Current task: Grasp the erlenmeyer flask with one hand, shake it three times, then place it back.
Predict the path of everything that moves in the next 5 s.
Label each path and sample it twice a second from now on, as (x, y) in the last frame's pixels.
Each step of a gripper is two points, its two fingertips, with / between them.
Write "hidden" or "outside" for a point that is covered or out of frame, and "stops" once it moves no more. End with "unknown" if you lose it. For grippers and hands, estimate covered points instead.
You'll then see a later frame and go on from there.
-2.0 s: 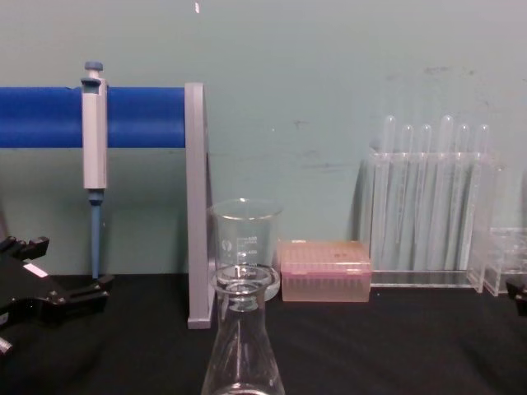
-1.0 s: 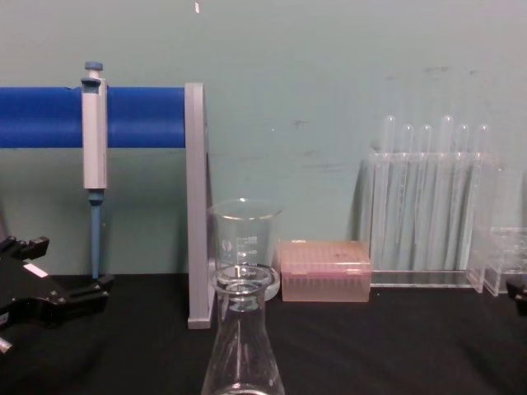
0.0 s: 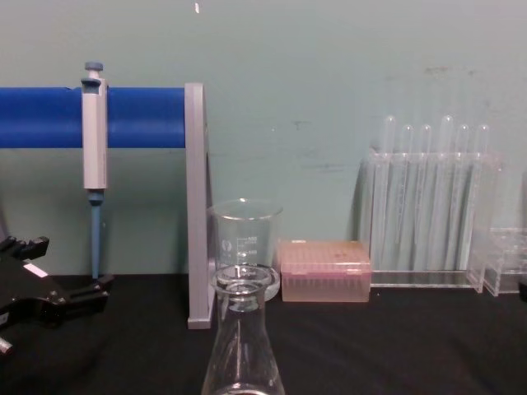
robot's right gripper: outside (499, 289)/outside (449, 304)/(499, 258) (401, 320)/(448, 267) (359, 341)/(404, 283) (334, 344)/(377, 287) (308, 342)/(350, 286) (277, 340)/(318, 286) (246, 334)/(288, 281) (224, 328)/(267, 277) (210, 327)/(254, 277)

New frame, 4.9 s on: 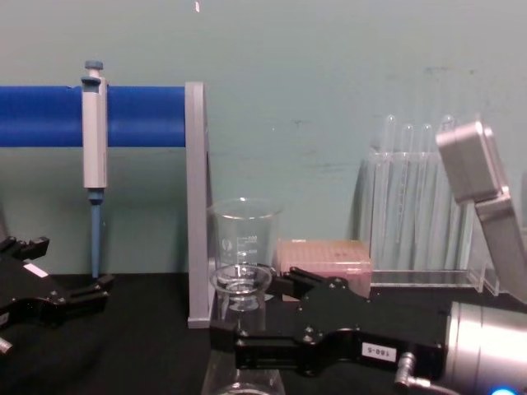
glass erlenmeyer flask: (243, 371) (243, 371) (243, 371) (243, 371) (243, 371) (243, 371) (244, 370) (245, 368) (244, 365) (262, 315) (290, 271)
robot's right gripper: (212, 327)/(255, 276) (209, 326)/(252, 276) (205, 327)/(248, 277) (205, 328)/(248, 278) (206, 327)/(249, 277) (206, 327)/(249, 277) (212, 317)/(240, 284) (217, 312)/(237, 289) (217, 312)/(237, 289) (236, 250)/(259, 231) (275, 193)/(301, 179)

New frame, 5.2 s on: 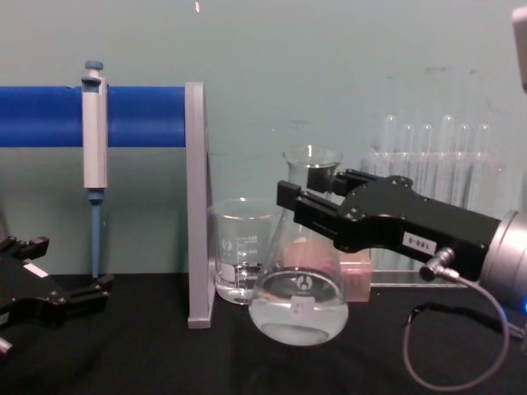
glass erlenmeyer flask: (302, 255) (308, 254) (309, 257) (309, 257) (310, 258) (292, 262) (235, 278) (213, 283) (270, 260) (372, 227) (451, 220)
robot's right gripper: (284, 187)/(309, 174) (291, 186)/(317, 173) (293, 188)/(319, 175) (295, 187)/(321, 175) (295, 189)/(322, 177) (277, 190)/(304, 176) (213, 200)/(241, 184) (181, 210)/(209, 192) (228, 191)/(256, 175) (358, 158)/(386, 146) (455, 153)/(485, 143)

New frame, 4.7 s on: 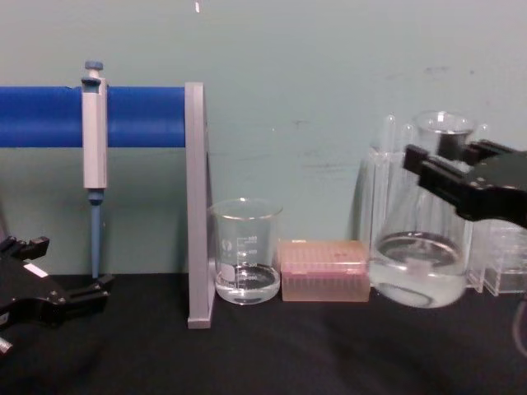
glass erlenmeyer flask: (426, 220) (468, 221) (412, 226) (301, 241) (222, 253) (238, 247) (361, 222) (469, 217) (489, 223) (423, 233) (336, 246)
robot's right gripper: (411, 152)/(440, 142) (459, 153)/(490, 143) (401, 158)/(430, 147) (279, 167)/(307, 154) (202, 175)/(232, 160) (218, 171)/(247, 156) (337, 146)/(365, 135) (479, 146)/(510, 136) (496, 156)/outside (407, 161)/(436, 151) (290, 176)/(318, 164)

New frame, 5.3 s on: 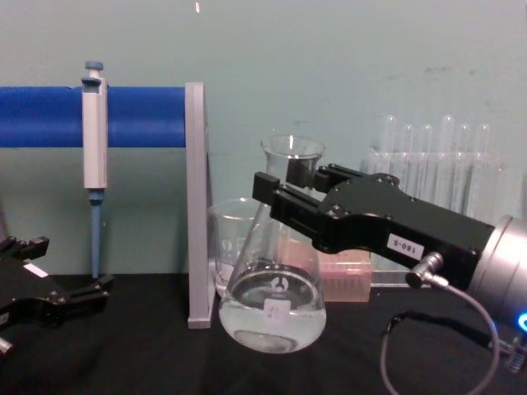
glass erlenmeyer flask: (278, 254) (273, 256) (270, 257) (270, 282) (276, 320) (280, 343) (281, 359) stops
robot's right gripper: (261, 180)/(289, 167) (256, 181)/(285, 168) (253, 178)/(281, 165) (249, 207)/(276, 191) (254, 252)/(280, 236) (257, 283)/(282, 266) (255, 295)/(280, 278) (255, 299)/(280, 282) (257, 299)/(281, 283) (257, 300)/(281, 283) (256, 305)/(283, 286)

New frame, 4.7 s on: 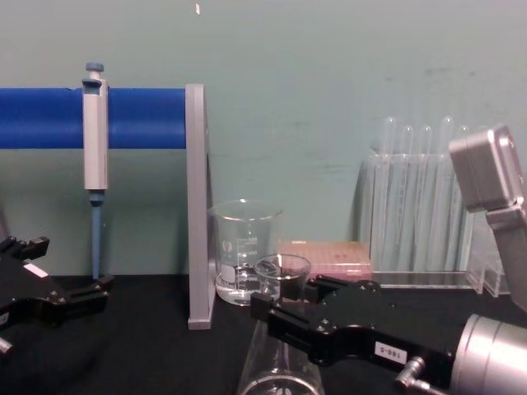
robot's right gripper: (257, 300)/(281, 284) (250, 308)/(287, 282) (242, 313)/(296, 276) (242, 312)/(296, 275) (249, 321)/(302, 281) (307, 340)/(359, 299) (407, 281)/(462, 253) (437, 252)/(498, 237) (418, 287)/(477, 272) stops

